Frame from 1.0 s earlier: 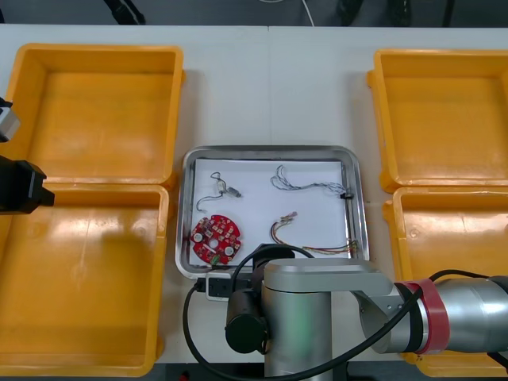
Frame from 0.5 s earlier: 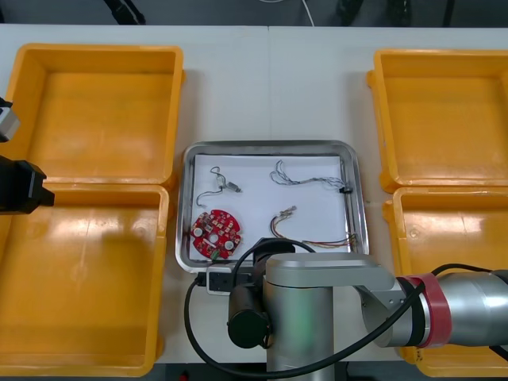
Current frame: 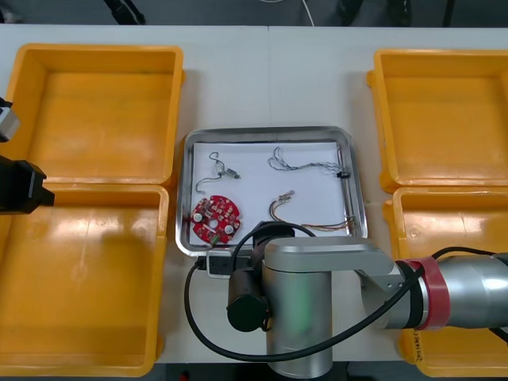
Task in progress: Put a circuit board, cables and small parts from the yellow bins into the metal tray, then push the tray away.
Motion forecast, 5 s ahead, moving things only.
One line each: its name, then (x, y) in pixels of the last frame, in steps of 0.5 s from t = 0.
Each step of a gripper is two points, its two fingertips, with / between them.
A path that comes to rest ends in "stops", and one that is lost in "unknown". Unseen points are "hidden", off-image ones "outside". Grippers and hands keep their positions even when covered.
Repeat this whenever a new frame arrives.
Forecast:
metal tray: (270, 190) (272, 177) (272, 159) (272, 143) (276, 127) (280, 112) (280, 96) (274, 85) (273, 82) stops
round red circuit board: (216, 220) (217, 207) (219, 187) (220, 169) (224, 151) (229, 134) (231, 117) (226, 105) (224, 102) stops
grey wire bundle: (306, 164) (306, 153) (306, 137) (306, 122) (311, 108) (315, 94) (316, 82) (311, 74) (310, 70) (309, 67) (308, 66)
multicoloured cable: (305, 215) (306, 202) (305, 185) (305, 168) (308, 153) (311, 140) (310, 125) (305, 115) (303, 111) (303, 108) (302, 107)
small grey wired part: (219, 172) (221, 160) (222, 141) (223, 125) (229, 107) (235, 92) (238, 76) (234, 67) (232, 64) stops
robot's right gripper: (265, 255)/(265, 248) (267, 240)/(267, 234) (267, 221)/(267, 215) (265, 201)/(265, 196) (269, 183)/(269, 178) (273, 165)/(273, 160) (274, 149)/(275, 143) (263, 138)/(264, 133) (265, 132)/(265, 127) (264, 129)/(264, 125) (264, 145)/(266, 121)

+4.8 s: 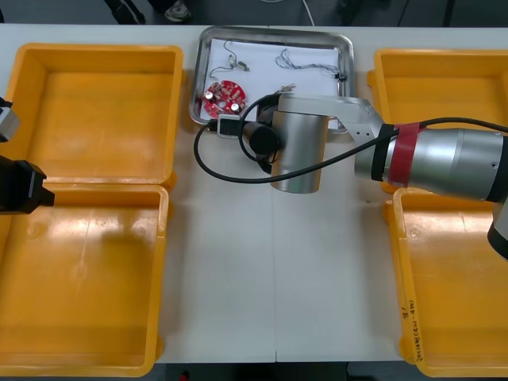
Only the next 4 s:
robot's right gripper: (263, 138)/(265, 117) (264, 152)/(267, 128) (251, 160)/(254, 133) (269, 187)/(277, 157) (311, 185)/(333, 162) (375, 183)/(403, 175) (443, 183)/(472, 182) (480, 208)/outside (491, 217)/outside

